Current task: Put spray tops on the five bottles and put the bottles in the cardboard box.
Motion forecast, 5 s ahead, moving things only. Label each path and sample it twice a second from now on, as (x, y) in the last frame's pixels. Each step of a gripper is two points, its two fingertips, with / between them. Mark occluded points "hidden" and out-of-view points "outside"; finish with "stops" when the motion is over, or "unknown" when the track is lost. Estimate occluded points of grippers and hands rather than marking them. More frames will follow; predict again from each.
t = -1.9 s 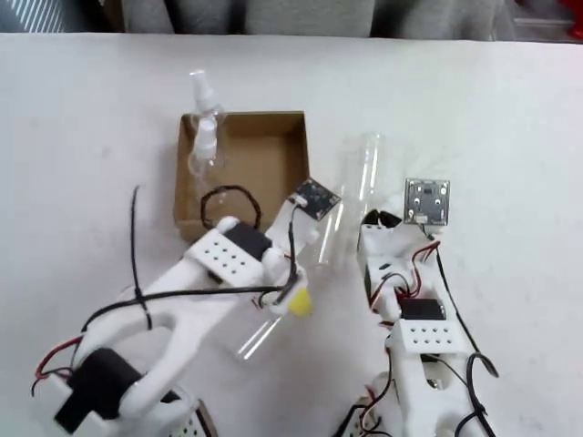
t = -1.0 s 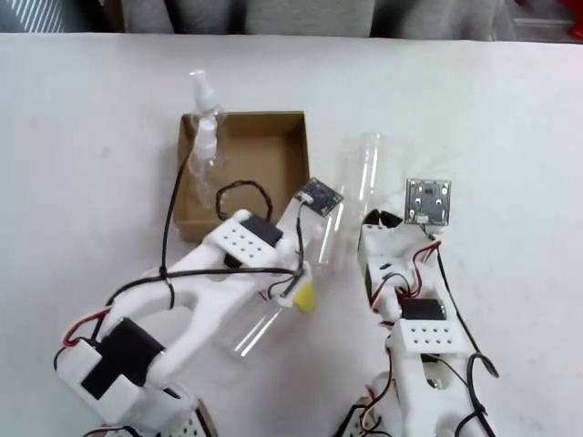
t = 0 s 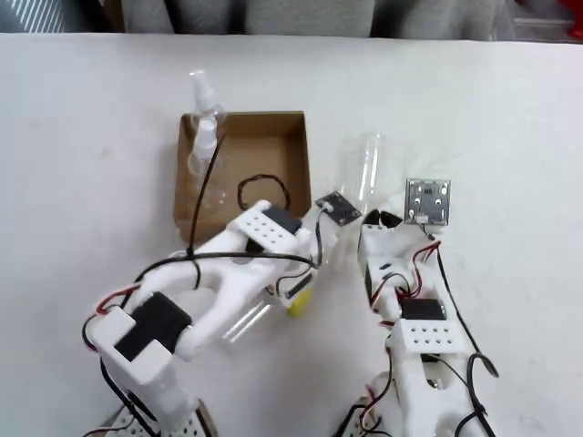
clear plastic bottle: (256, 303) (242, 309) (192, 314) (167, 315) (162, 315) stops
white spray top: (409, 218) (409, 218) (409, 218) (409, 218) (409, 218) (409, 218) hidden hidden hidden (489, 293) (489, 293)
left gripper: (270, 287)/(295, 316) (255, 290)/(281, 319) (198, 281)/(234, 299) (164, 285)/(203, 296) (158, 286)/(197, 294) (158, 284)/(198, 292) stops
right gripper: (375, 210)/(382, 211) (388, 210)/(394, 212) (412, 231)/(418, 232) (436, 228)/(442, 229) (442, 225)/(451, 226) (414, 225)/(429, 225) (426, 229)/(441, 230) (482, 245)/(493, 249) (519, 276)/(528, 279) (522, 289)/(530, 287) (524, 289)/(532, 291)

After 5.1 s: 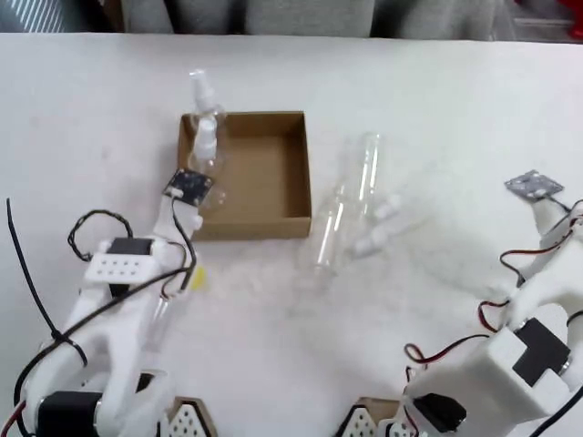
white spray top: (489, 293) (489, 293) (489, 293) (489, 293) (494, 283) (500, 273) (500, 266) (485, 269) (477, 264) (466, 258) (463, 259)
right gripper: (524, 289)/(532, 291) (549, 326)/(557, 330) (548, 332)/(557, 338) (529, 318)/(539, 327) (523, 289)/(534, 301) (518, 261)/(530, 276) (515, 245)/(528, 262) (520, 268)/(534, 286) (504, 247)/(520, 265) (486, 224)/(505, 243) (480, 232)/(500, 249)

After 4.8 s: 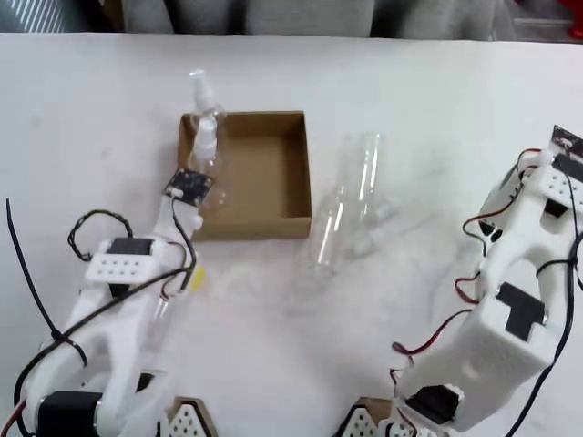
clear plastic bottle: (162, 310) (162, 310) (162, 310) (162, 310) (162, 310) (162, 310) (166, 304) (186, 271) (205, 238) (240, 227) (261, 232)
white spray top: (465, 258) (462, 260) (461, 260) (461, 258) (461, 257) (464, 252) (473, 233) (488, 187) (502, 141) (479, 101) (361, 102)
left gripper: (158, 281)/(197, 290) (158, 281)/(197, 290) (158, 281)/(197, 290) (158, 281)/(197, 290) (158, 281)/(197, 290) (158, 281)/(197, 290) (161, 274)/(201, 283) (179, 237)/(223, 248) (197, 200)/(245, 213) (233, 186)/(281, 206) (259, 193)/(302, 211)
right gripper: (484, 231)/(503, 249) (475, 232)/(496, 249) (470, 234)/(491, 250) (465, 235)/(486, 251) (462, 237)/(482, 251) (463, 235)/(479, 245) (468, 218)/(485, 228) (475, 172)/(502, 182) (483, 126)/(519, 136) (452, 85)/(499, 91) (329, 91)/(387, 81)

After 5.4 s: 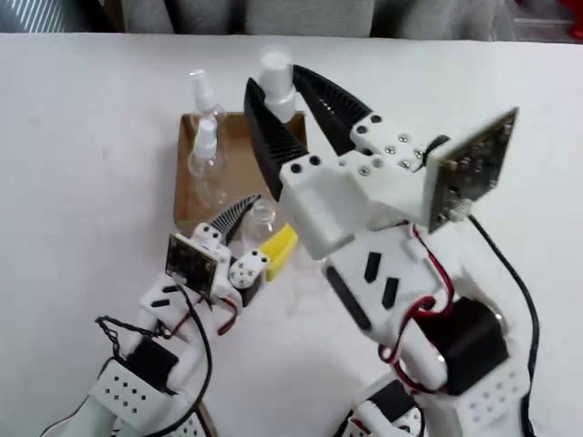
white spray top: (278, 87) (266, 96) (258, 110) (258, 133) (254, 156) (261, 177) (260, 186) (258, 191) stops
left gripper: (260, 195)/(302, 215) (260, 197)/(302, 217) (259, 198)/(301, 218) (257, 199)/(299, 218) (250, 196)/(295, 213) stops
right gripper: (251, 78)/(293, 65) (240, 87)/(279, 74) (234, 102)/(269, 90) (236, 127)/(269, 115) (235, 152)/(264, 141) (243, 173)/(271, 163) (243, 182)/(270, 172) (240, 187)/(268, 178) (245, 188)/(278, 171) (273, 186)/(322, 161) (267, 156)/(290, 145)

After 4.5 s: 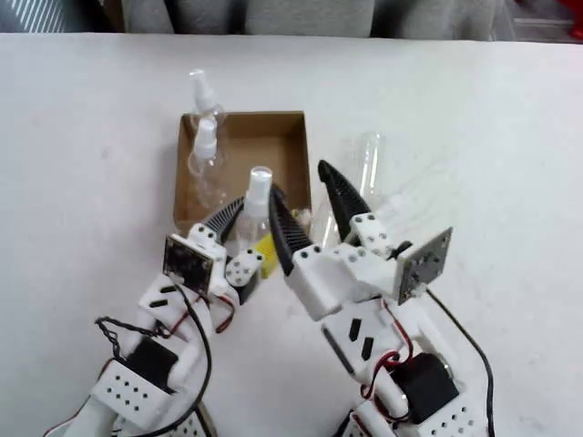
clear plastic bottle: (255, 233) (255, 234) (255, 235) (255, 236) (240, 218) (239, 211) (239, 185) (248, 178) (250, 168) (249, 156) (249, 144)
white spray top: (259, 192) (259, 193) (258, 194) (258, 196) (230, 176) (224, 174) (227, 146) (243, 141) (244, 133) (242, 122) (242, 111)
clear bottle with spray top: (208, 165) (208, 165) (208, 165) (208, 165) (208, 165) (208, 165) (208, 165) (208, 165) (206, 164) (203, 160) (199, 151)
left gripper: (249, 196)/(294, 212) (250, 197)/(295, 217) (251, 199)/(295, 219) (251, 199)/(294, 219) (220, 177)/(273, 185) (212, 172)/(271, 177) (214, 148)/(271, 153) (232, 141)/(282, 147) (232, 131)/(280, 135) (229, 119)/(277, 121) (230, 108)/(276, 110)
right gripper: (273, 186)/(322, 161) (267, 156)/(290, 145) (261, 146)/(268, 143) (255, 166)/(263, 162) (342, 180)/(348, 179) (344, 198)/(351, 198) (345, 206)/(352, 206) (345, 210)/(352, 210) stops

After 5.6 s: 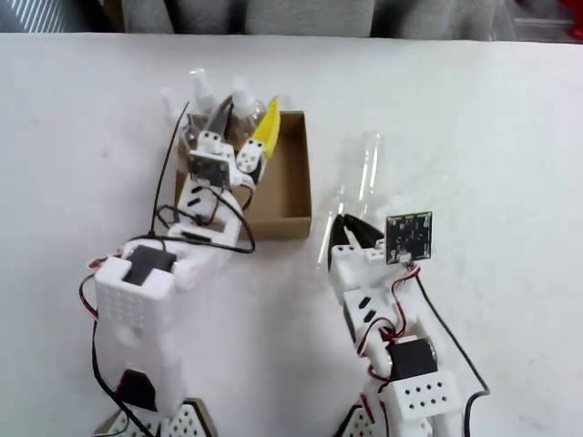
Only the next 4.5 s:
clear plastic bottle: (248, 130) (246, 127) (242, 125) (223, 118) (190, 137) (182, 156) (187, 152) (159, 143) (78, 152) (73, 205)
white spray top: (242, 98) (239, 94) (235, 90) (215, 78) (180, 94) (173, 113) (177, 112) (146, 103) (51, 110) (42, 166)
clear bottle with spray top: (193, 141) (223, 169) (230, 175) (230, 179) (230, 180) (230, 180) (231, 179) (224, 177) stops
left gripper: (231, 95)/(276, 96) (228, 92)/(271, 94) (225, 90)/(269, 91) (205, 84)/(251, 85) (170, 102)/(216, 100) (162, 125)/(206, 122) (167, 123)/(209, 119) (135, 110)/(179, 104) (46, 119)/(93, 103) (32, 177)/(73, 160)
right gripper: (339, 214)/(345, 214) (339, 214)/(345, 214) (339, 214)/(345, 214) (339, 214)/(345, 214) (339, 216)/(345, 216) (339, 217)/(345, 217) (339, 217)/(345, 217) (339, 217)/(345, 217) (339, 219)/(345, 219) (339, 230)/(346, 229)

